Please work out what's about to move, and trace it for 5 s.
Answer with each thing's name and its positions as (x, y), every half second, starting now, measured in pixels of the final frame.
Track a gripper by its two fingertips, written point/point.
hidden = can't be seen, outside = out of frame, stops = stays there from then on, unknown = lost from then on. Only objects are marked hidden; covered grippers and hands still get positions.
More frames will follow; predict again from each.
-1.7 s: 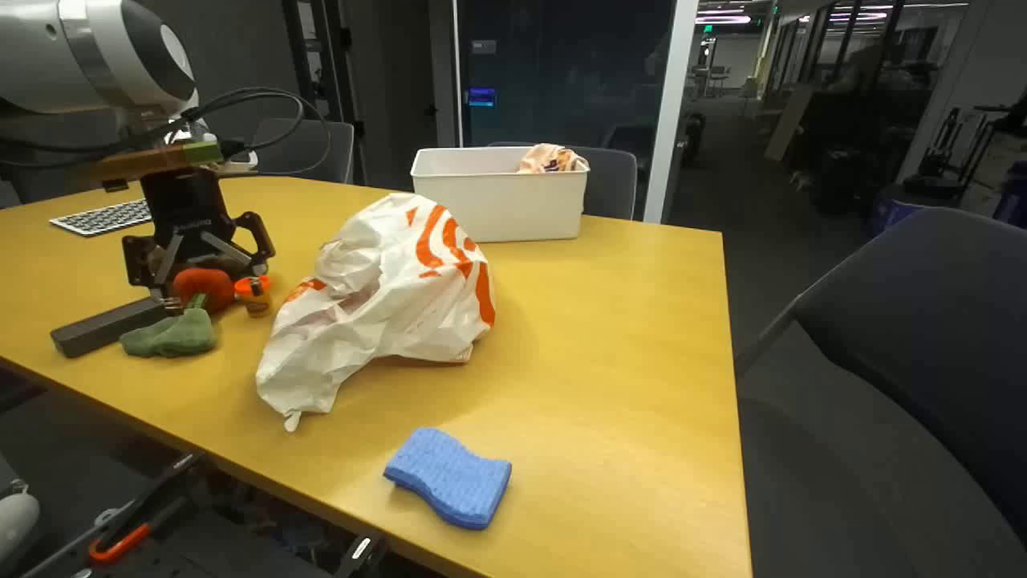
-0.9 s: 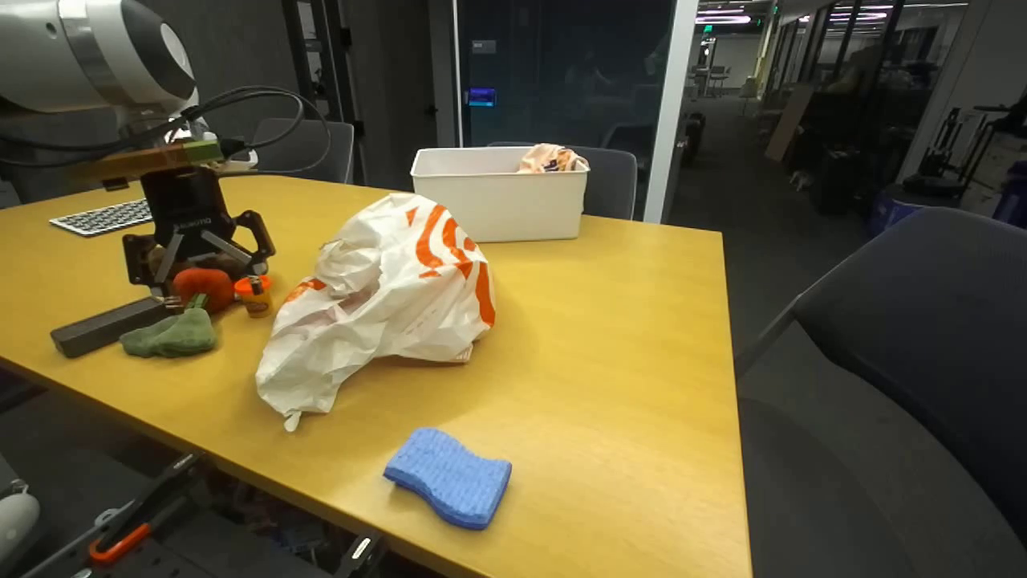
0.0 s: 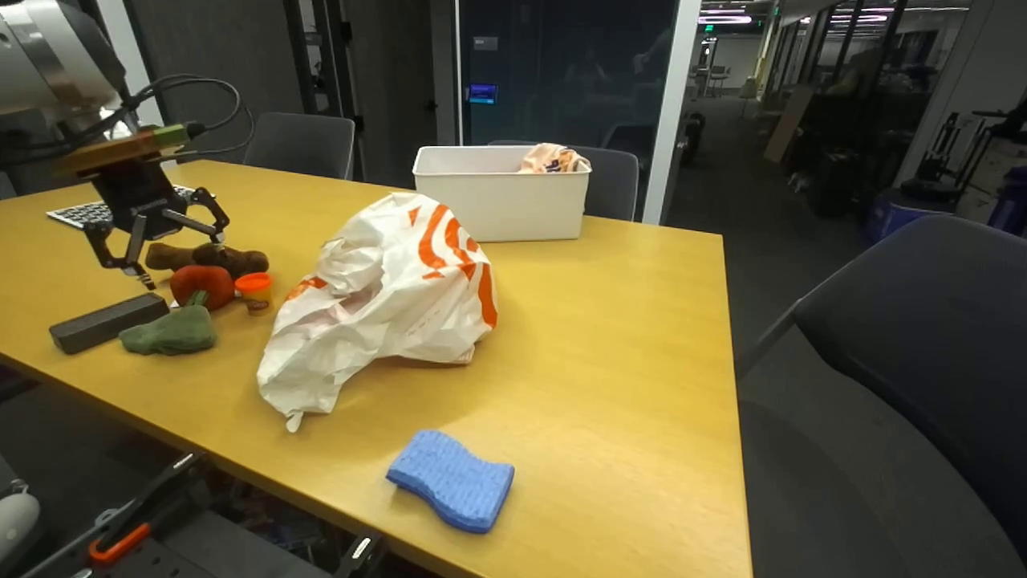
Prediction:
small yellow tub with orange lid: (254, 292) (254, 292) (254, 292) (250, 294) (199, 261) (235, 243) (332, 236) (361, 281) (367, 301) stops
gripper: (225, 261)/(159, 289) (265, 251)/(213, 277) (286, 276)/(240, 299) (275, 302)/(249, 316) (220, 278)/(192, 291) (271, 231)/(247, 248) (361, 238)/(337, 256) (389, 282)/(361, 304) (361, 259)/(311, 296) (227, 240)/(168, 274) (185, 231)/(138, 263)

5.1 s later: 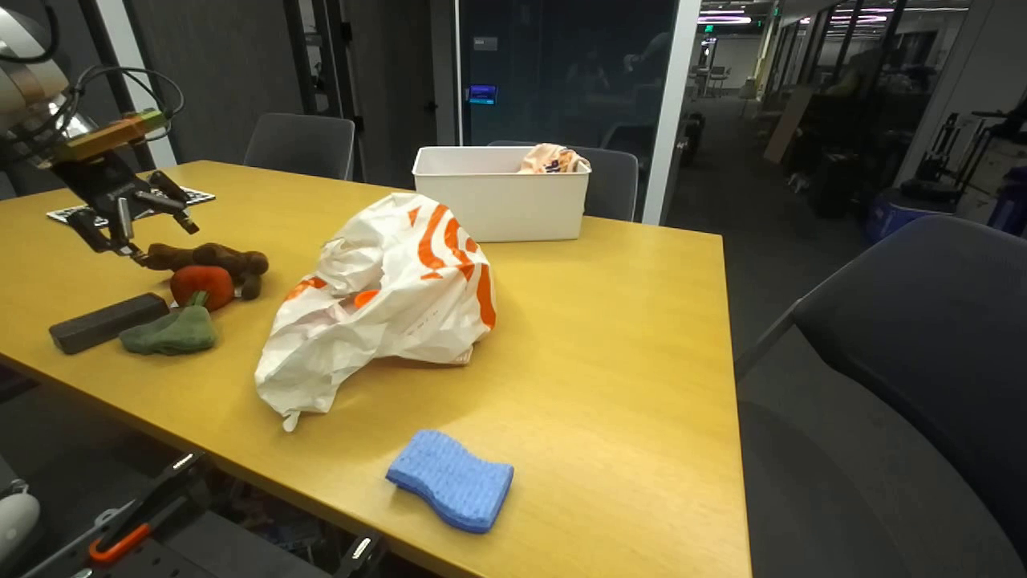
brown plush animal: (210, 265) (210, 265) (210, 265) (204, 260) (183, 231) (218, 234) (277, 283) (321, 300) (357, 290) (393, 276) (390, 288)
white and orange plastic bag: (380, 303) (380, 303) (380, 303) (380, 303) (380, 303) (381, 304) (382, 305) (385, 305) (399, 304) (417, 300) (418, 300)
gripper: (196, 233)/(153, 263) (227, 241)/(194, 269) (227, 256)/(212, 270) (216, 258)/(213, 261) (184, 222)/(180, 226) (204, 199)/(199, 204) (270, 268)/(265, 273) (325, 301)/(320, 307) (346, 280)/(343, 286) (396, 271)/(392, 278) (376, 249)/(355, 282)

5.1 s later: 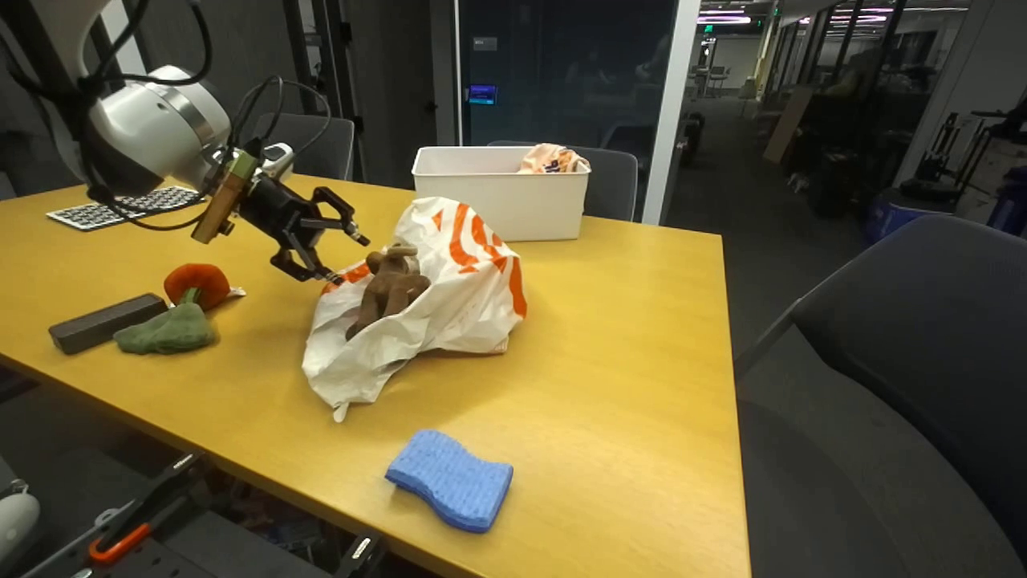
red plush radish with green leaves: (180, 310) (180, 310) (177, 307) (170, 304) (159, 304) (155, 303) (176, 291) (197, 277) (213, 249) (254, 240) (305, 256)
dark gray rectangular eraser: (109, 323) (109, 323) (108, 323) (102, 323) (90, 326) (87, 326) (119, 319) (151, 311) (175, 307) (183, 306) (185, 305)
gripper: (367, 245)/(344, 281) (268, 230)/(228, 273) (244, 254)/(201, 292) (234, 272)/(186, 303) (193, 279)/(134, 300) (184, 279)/(132, 300) (185, 285)/(158, 298) (195, 271)/(187, 276) (219, 227)/(213, 233) (261, 206)/(256, 214) (326, 214)/(323, 223)

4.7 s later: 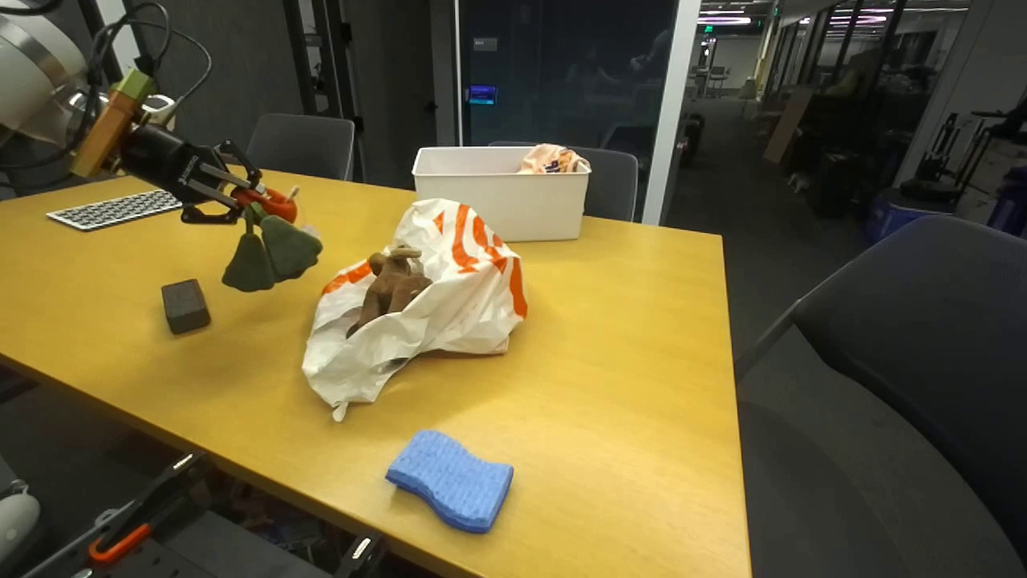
red plush radish with green leaves: (270, 238) (323, 265) (358, 288) (348, 293) (352, 295) (353, 299) stops
gripper: (280, 207)/(276, 215) (351, 220)/(348, 230) (371, 259)/(366, 267) (355, 268)/(350, 274) (378, 268)/(368, 281) (375, 260)/(343, 294) (367, 257)/(330, 295) (293, 246)/(251, 282) (209, 261)/(149, 291) (208, 297)/(146, 321) (210, 314)/(168, 330)

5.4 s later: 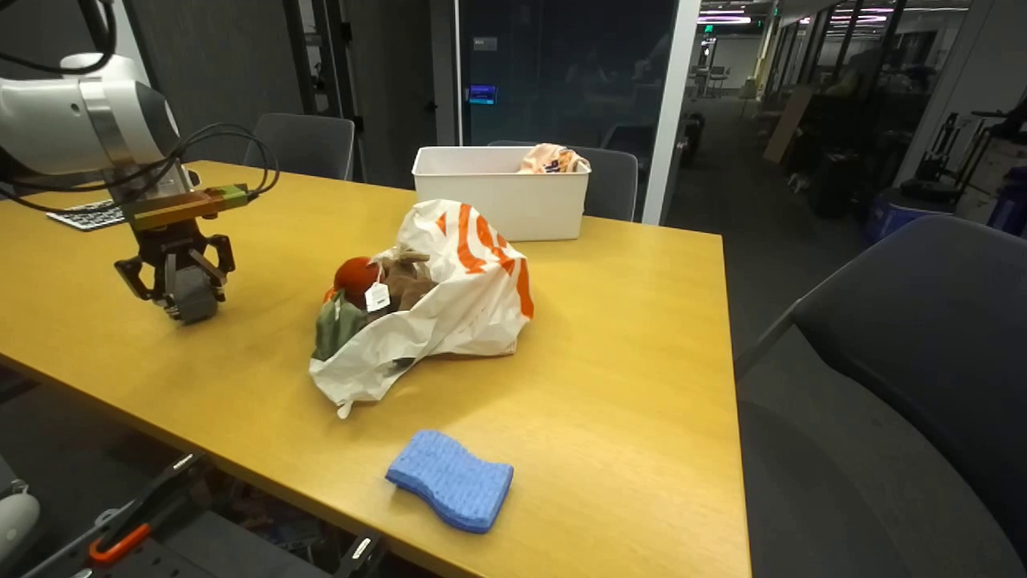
dark gray rectangular eraser: (193, 294) (224, 234) (286, 218) (351, 229) (387, 252) (389, 275) (389, 287) stops
gripper: (220, 302)/(180, 318) (249, 241)/(209, 259) (307, 222)/(271, 247) (374, 235)/(343, 265) (396, 264)/(371, 298) (383, 272)/(357, 304) (373, 260)/(337, 302) (283, 221)/(249, 268) (274, 220)/(240, 267) (285, 179)/(253, 221) (343, 181)/(309, 214)

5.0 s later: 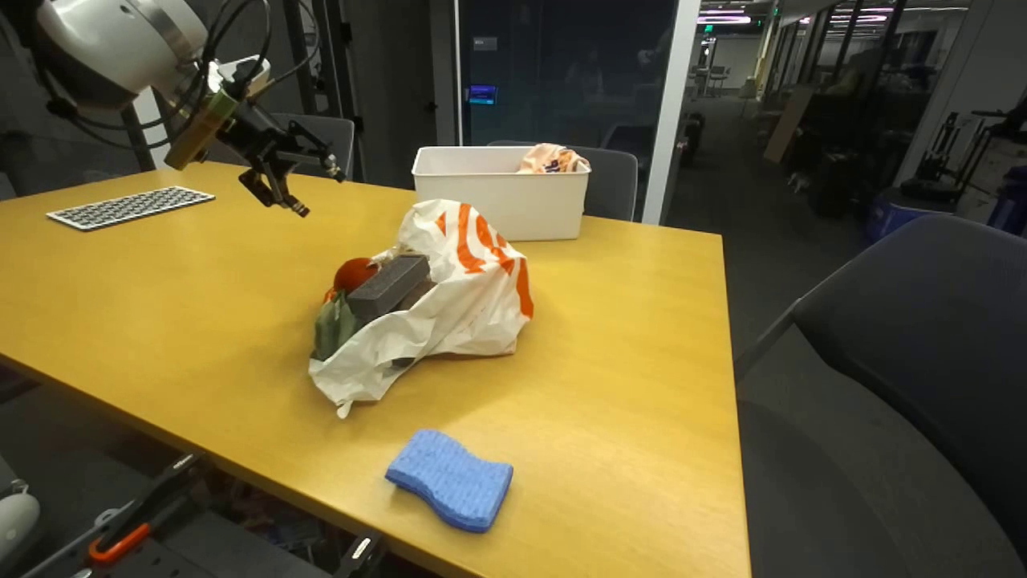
brown plush animal: (398, 289) (398, 289) (398, 289) (398, 289) (398, 289) (398, 289) (398, 289) (386, 286) (371, 284) (361, 282) (353, 280)
red plush radish with green leaves: (348, 303) (348, 303) (348, 303) (348, 303) (348, 303) (348, 303) (348, 303) (333, 314) (317, 323) (312, 328) (303, 336)
white and orange plastic bag: (422, 302) (422, 302) (422, 302) (422, 302) (422, 302) (422, 302) (422, 302) (410, 295) (397, 291) (388, 290) (383, 285)
gripper: (343, 181)/(309, 214) (353, 215)/(318, 240) (373, 215)/(336, 233) (388, 241)/(348, 253) (399, 258)/(359, 268) (409, 262)/(374, 271) (401, 272)/(391, 275) (348, 273)/(346, 273) (312, 273)/(309, 273) (286, 259)/(283, 258) (271, 238)/(268, 236)

